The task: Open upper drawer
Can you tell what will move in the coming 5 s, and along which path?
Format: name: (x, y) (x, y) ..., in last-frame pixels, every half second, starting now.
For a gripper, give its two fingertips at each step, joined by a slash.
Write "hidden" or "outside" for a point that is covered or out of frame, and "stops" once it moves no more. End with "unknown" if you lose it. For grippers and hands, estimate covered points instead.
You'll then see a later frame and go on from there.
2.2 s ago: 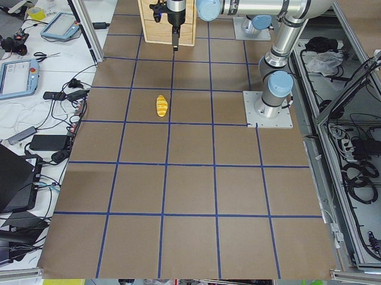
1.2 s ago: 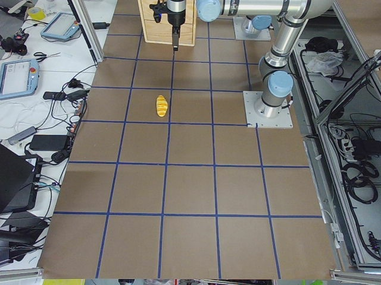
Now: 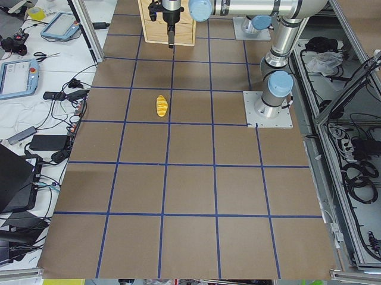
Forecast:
gripper: (171, 48)/(171, 44) (168, 38)/(169, 34) (166, 28)/(167, 25) (166, 24)/(168, 21) (167, 21)/(168, 18) (167, 20)/(169, 17) (168, 21)/(169, 18) (169, 21)/(170, 18) (169, 22)/(170, 19) stops

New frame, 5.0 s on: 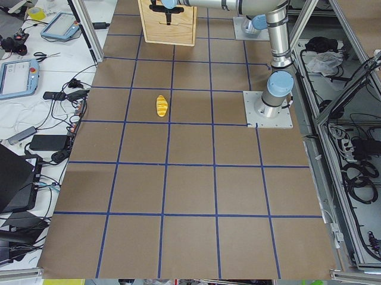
wooden drawer with black handle: (167, 11) (167, 11) (167, 11) (167, 12) (167, 12) (167, 13) (166, 15) (166, 17) stops
gripper: (168, 25)/(170, 22) (168, 25)/(169, 23) (169, 26)/(170, 23) (170, 26)/(171, 23) (170, 26)/(171, 23) (168, 27)/(169, 24) (166, 30)/(168, 27) (165, 33)/(167, 30) (164, 35)/(166, 32) stops

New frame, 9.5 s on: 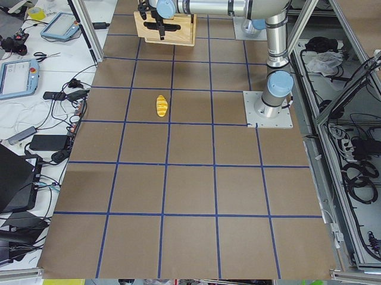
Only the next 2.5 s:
gripper: (162, 40)/(163, 36) (160, 38)/(162, 35) (159, 37)/(160, 33) (159, 39)/(160, 35) (163, 48)/(164, 44) (167, 57)/(167, 53)

